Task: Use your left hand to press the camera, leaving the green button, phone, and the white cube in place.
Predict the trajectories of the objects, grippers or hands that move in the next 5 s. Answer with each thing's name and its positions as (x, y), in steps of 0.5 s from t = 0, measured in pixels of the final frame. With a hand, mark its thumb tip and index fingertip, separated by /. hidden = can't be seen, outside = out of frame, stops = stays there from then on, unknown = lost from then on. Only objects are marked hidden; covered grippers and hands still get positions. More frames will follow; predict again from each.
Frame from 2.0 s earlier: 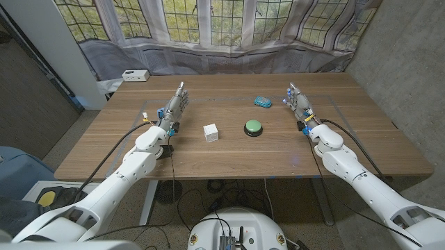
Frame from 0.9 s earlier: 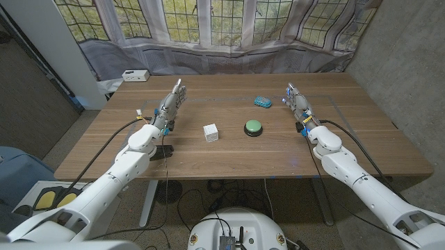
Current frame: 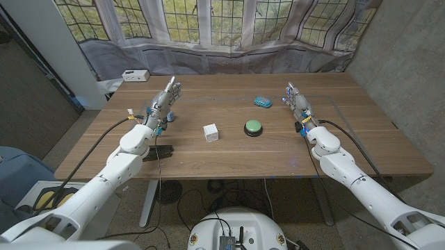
left robot hand: (174, 76)/(179, 83) (170, 76)/(174, 81) (165, 75)/(169, 80) (159, 74)/(161, 78) (153, 73)/(152, 75) (154, 76)/(148, 73) (161, 80)/(149, 74) (165, 81)/(150, 74) (168, 83)/(151, 74) (171, 83)/(152, 74) (175, 85)/(155, 75)

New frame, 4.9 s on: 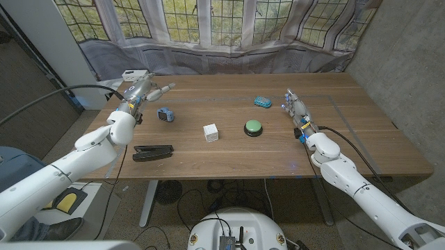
left robot hand: (175, 85)/(154, 74) (177, 89)/(156, 78) (180, 93)/(160, 83) (183, 97)/(163, 89) (186, 101)/(166, 94) (187, 103)/(167, 98) (188, 104)/(168, 101) (188, 104)/(168, 104) stops

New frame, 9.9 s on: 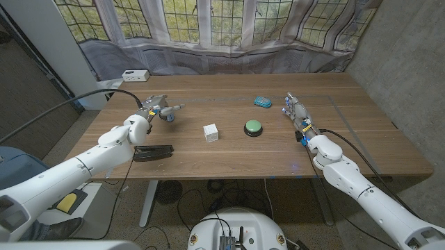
left robot hand: (184, 106)/(167, 108) (184, 106)/(167, 109) (185, 106)/(168, 109) (185, 105)/(167, 109) (184, 104)/(167, 109) (183, 103)/(168, 107) (183, 102)/(171, 92) (182, 99)/(170, 90) (182, 96)/(170, 88) (183, 91)/(173, 88) (185, 87)/(178, 88)

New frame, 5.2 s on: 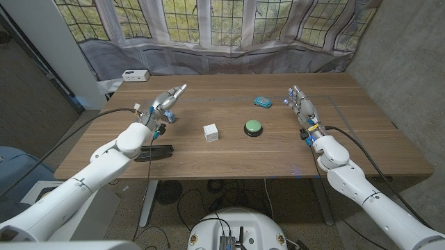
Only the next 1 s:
left robot hand: (186, 85)/(180, 88) (185, 79)/(188, 83) (181, 74)/(187, 79)

